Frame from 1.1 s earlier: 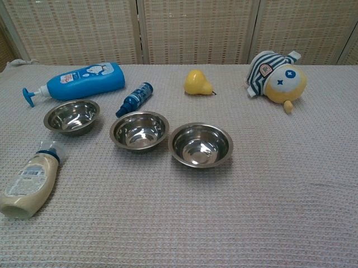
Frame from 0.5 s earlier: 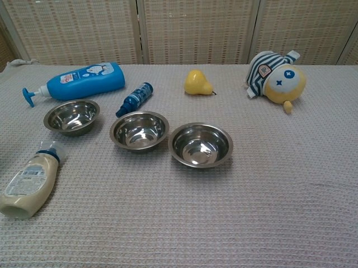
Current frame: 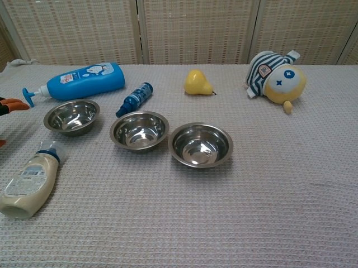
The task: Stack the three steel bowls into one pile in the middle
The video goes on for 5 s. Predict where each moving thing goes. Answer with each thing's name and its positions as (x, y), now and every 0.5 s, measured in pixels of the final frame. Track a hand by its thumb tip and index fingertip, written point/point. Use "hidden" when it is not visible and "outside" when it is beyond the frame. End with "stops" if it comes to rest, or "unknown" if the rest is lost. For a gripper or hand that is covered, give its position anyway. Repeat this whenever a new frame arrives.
steel bowl: (72, 117) (78, 118) (83, 118) (80, 115) (85, 106) (114, 110) (134, 129) (135, 134) stops
steel bowl: (200, 146) (200, 146) (200, 146) (200, 146) (200, 146) (200, 146) (200, 146) (200, 146) (200, 146) (201, 145) (197, 138)
left robot hand: (5, 142)/(29, 108) (29, 136)/(48, 110) (50, 133)/(67, 113) (61, 131)/(70, 118) (74, 123)/(74, 118) (101, 129)/(103, 124) (117, 146)/(130, 126) (84, 138)/(107, 100) (35, 118)/(56, 78) (0, 99)/(18, 56) outside
right robot hand: outside outside outside outside outside outside outside outside (306, 177)/(268, 125) (245, 174)/(221, 149) (218, 154)/(213, 148)

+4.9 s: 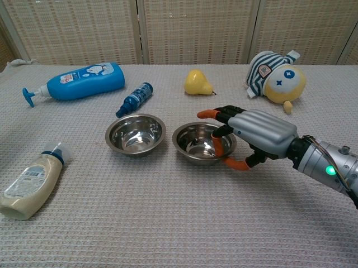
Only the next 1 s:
steel bowl: (204, 143) (167, 118) (139, 129)
right robot hand: (225, 160)/(220, 155) (190, 127)/(186, 123) (163, 135)/(139, 109)

